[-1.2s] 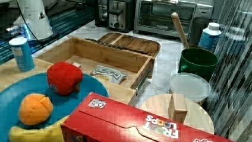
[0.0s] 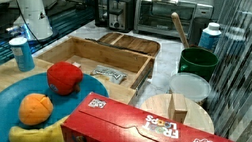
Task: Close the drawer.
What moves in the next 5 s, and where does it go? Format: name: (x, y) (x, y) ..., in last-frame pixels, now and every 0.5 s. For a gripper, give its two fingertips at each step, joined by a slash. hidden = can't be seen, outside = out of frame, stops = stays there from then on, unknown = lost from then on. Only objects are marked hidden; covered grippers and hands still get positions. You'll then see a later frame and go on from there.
wooden drawer with black handle: (98, 66) (98, 66) (98, 66) (98, 66) (98, 66) (97, 67) (92, 72) (85, 78) (81, 81) hidden hidden
black robot gripper: outside outside outside outside (120, 44)/(122, 44) (114, 47)/(116, 48) (109, 52)/(111, 53) (104, 57)/(107, 58) (99, 62)/(101, 63) (93, 66)/(96, 67) (88, 71)/(91, 72)

